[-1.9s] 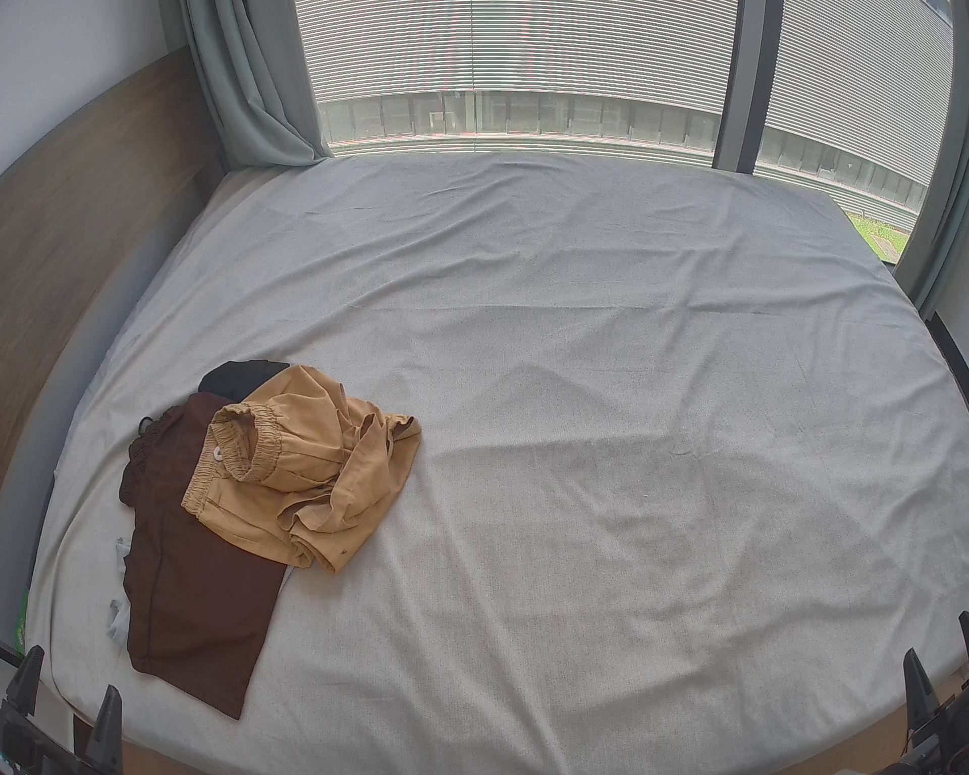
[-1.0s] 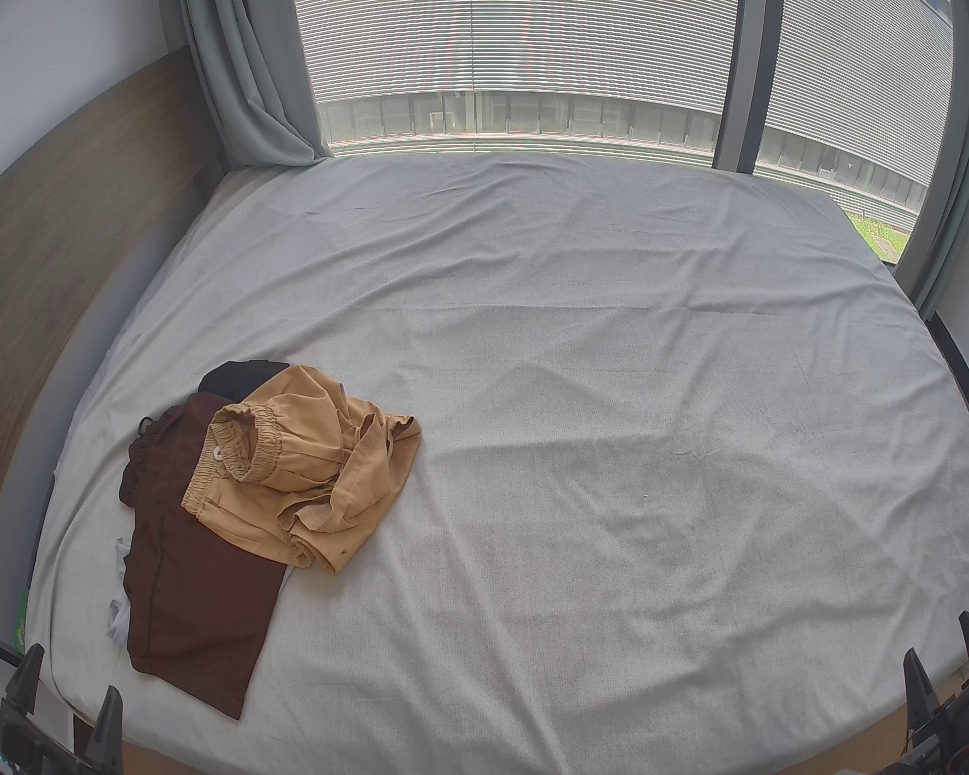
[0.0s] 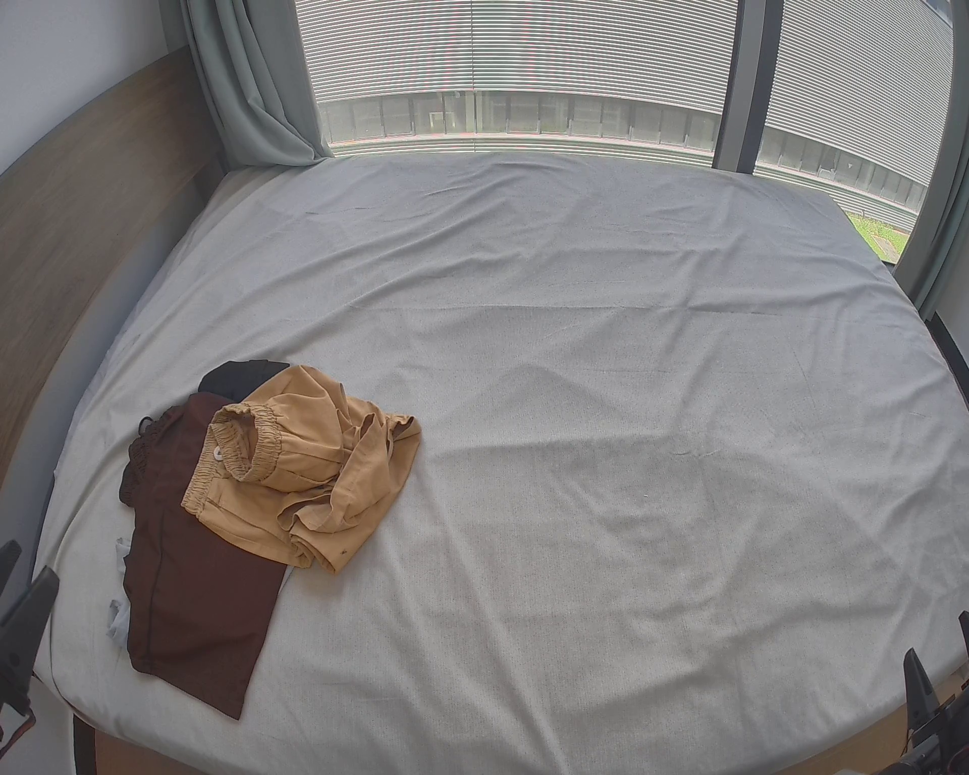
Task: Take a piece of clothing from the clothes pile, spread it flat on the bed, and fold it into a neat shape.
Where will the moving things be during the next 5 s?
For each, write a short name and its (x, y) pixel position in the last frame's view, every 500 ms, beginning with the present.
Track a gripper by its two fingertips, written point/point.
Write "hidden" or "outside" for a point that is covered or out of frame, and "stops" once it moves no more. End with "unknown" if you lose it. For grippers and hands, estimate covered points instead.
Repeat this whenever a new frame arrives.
robot's left gripper: (19, 545)/(52, 573) (80, 474)/(123, 470) (148, 473)/(201, 468) (189, 464)/(242, 456) (211, 462)/(263, 453) (228, 453)/(279, 450) (242, 455)/(291, 455) (250, 445)/(291, 452) (266, 447)/(306, 458) (281, 460)/(318, 471) (295, 463)/(297, 464)

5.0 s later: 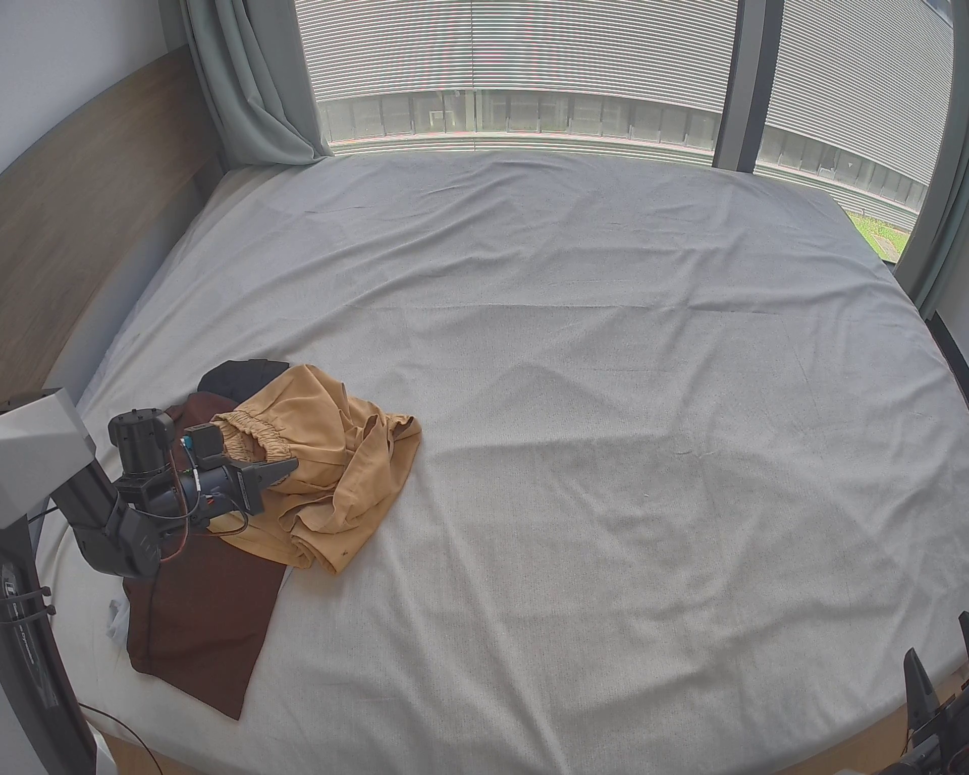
tan shorts: (304, 469) (303, 469) (303, 469) (304, 471) (307, 471) (314, 467) (327, 468) (356, 470) (409, 472) (467, 486) (504, 499)
robot's left gripper: (295, 463)/(297, 464) (282, 450)/(284, 449) (273, 426)/(275, 425) (266, 405)/(268, 404) (272, 386)/(274, 384) (287, 358)/(289, 355) (314, 364)/(316, 360) (365, 358)/(367, 354) (450, 351)/(453, 347) (548, 352)/(552, 348) (625, 385)/(629, 382)

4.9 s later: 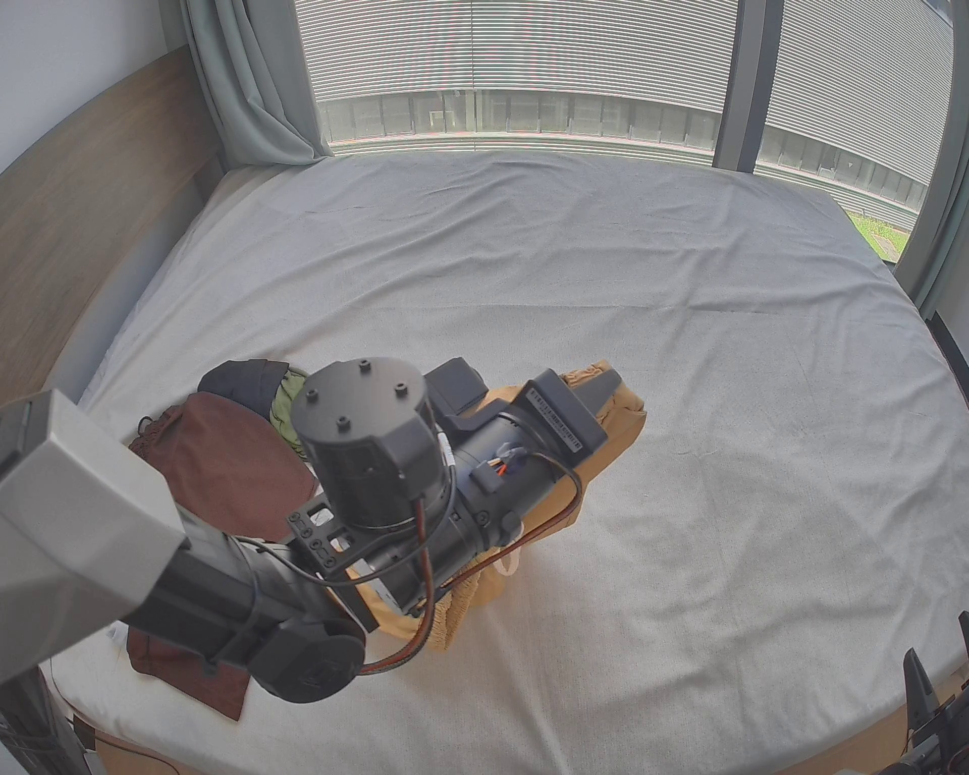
tan shorts: (492, 499) (553, 497) (613, 494) (674, 492) (596, 513) (577, 534) (569, 540) (562, 542) (550, 544) (533, 546) (524, 549)
robot's left gripper: (610, 383)/(614, 379) (709, 392)/(713, 388) (810, 294)/(814, 288) (694, 291)/(698, 285) (561, 389)/(563, 385) (526, 449)/(529, 447) (477, 445)/(481, 444) (431, 457)/(433, 458) (393, 485)/(395, 488) (343, 489)/(344, 492) (333, 489)/(334, 492)

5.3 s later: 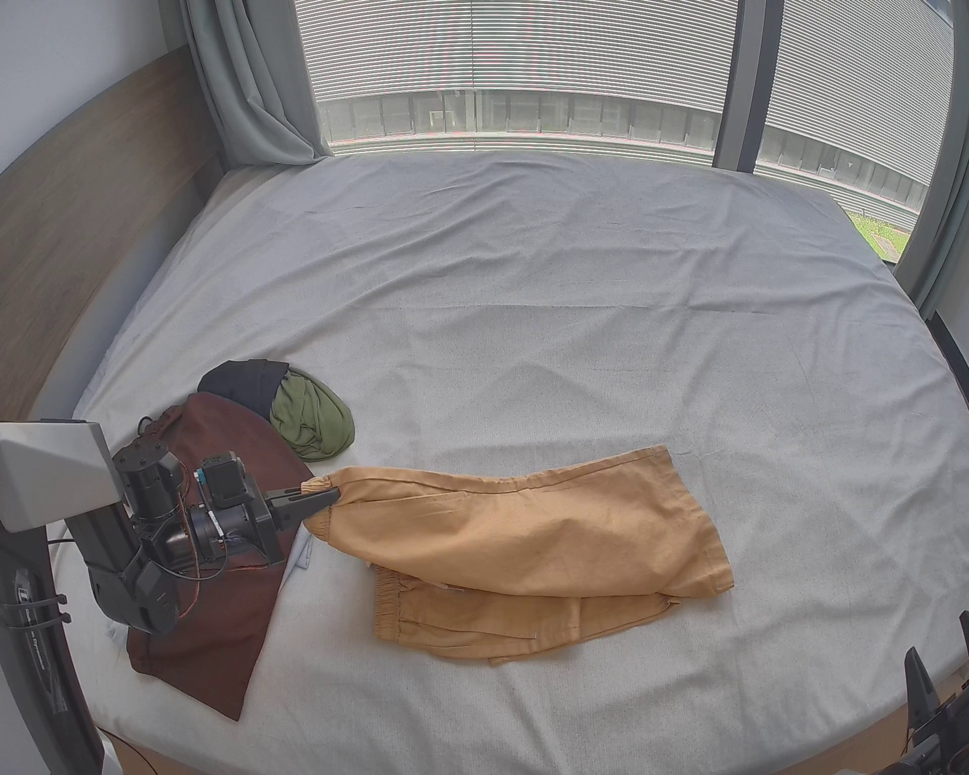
robot's right gripper: (912, 648)/(963, 613) outside (936, 525)/outside (875, 482)/(924, 459) (831, 479)/(864, 463) (795, 446)/(826, 443) (748, 464)/(780, 470) (720, 473)/(754, 479) (705, 484)/(739, 494) (689, 506)/(724, 516) (677, 503)/(710, 513)

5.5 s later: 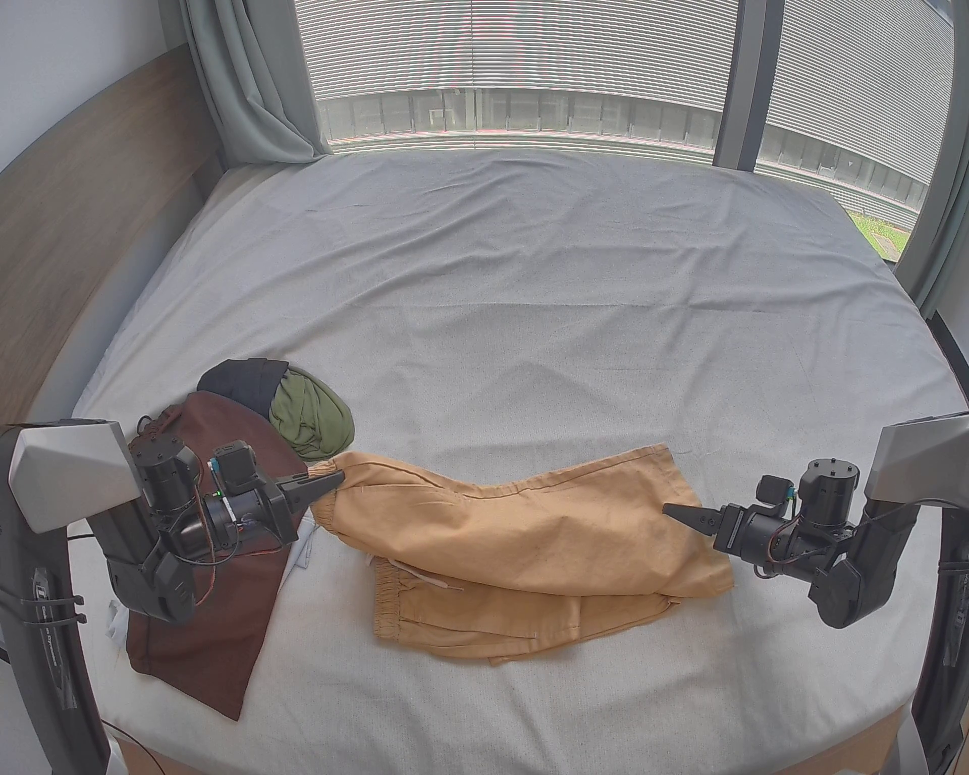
robot's left gripper: (341, 475)/(343, 476) (341, 474)/(343, 475) (341, 473)/(343, 474) (335, 459)/(337, 460) (333, 452)/(336, 453) (333, 467)/(335, 468) stops
robot's right gripper: (665, 506)/(698, 517) (663, 513)/(695, 524) (661, 504)/(693, 512) (679, 514)/(680, 514) (673, 569)/(675, 569) (652, 627)/(654, 627) (645, 632)/(653, 629) (654, 548)/(686, 547) (657, 536)/(688, 536) (668, 553)/(670, 553) (654, 630)/(656, 629)

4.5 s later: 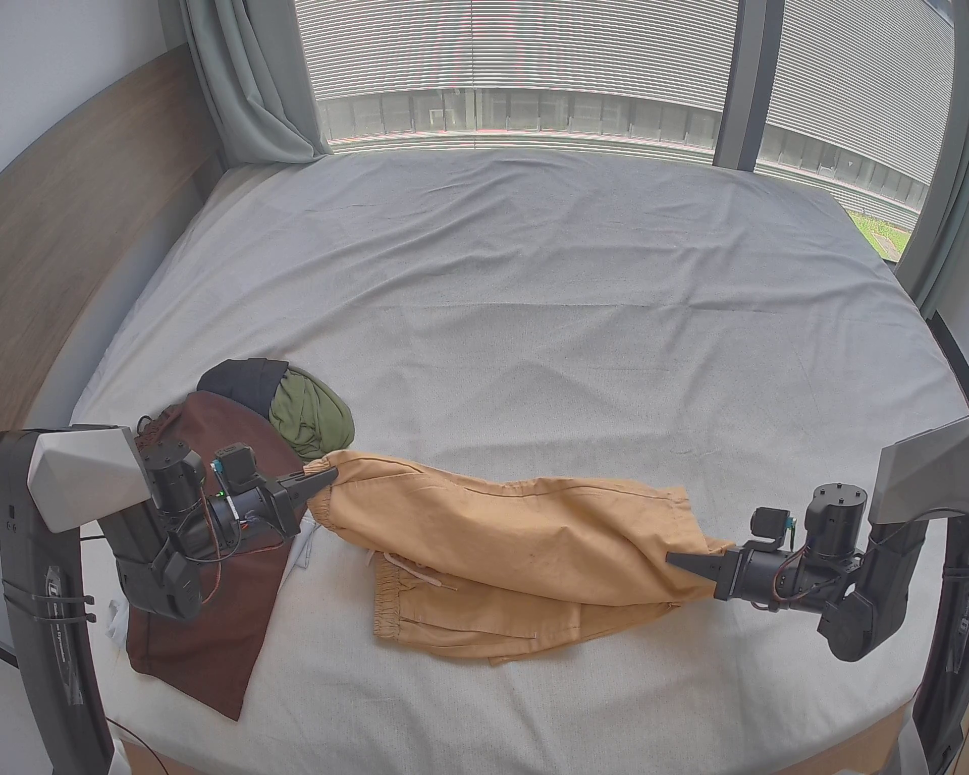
robot's right gripper: (668, 553)/(670, 553) (654, 630)/(656, 629) (638, 686)/(640, 684) (628, 673)/(650, 658) (652, 599)/(683, 590) (644, 594)/(675, 585) (629, 584)/(659, 575) (616, 586)/(646, 577) (614, 587)/(646, 579) (646, 558)/(648, 558) (670, 531)/(671, 531)

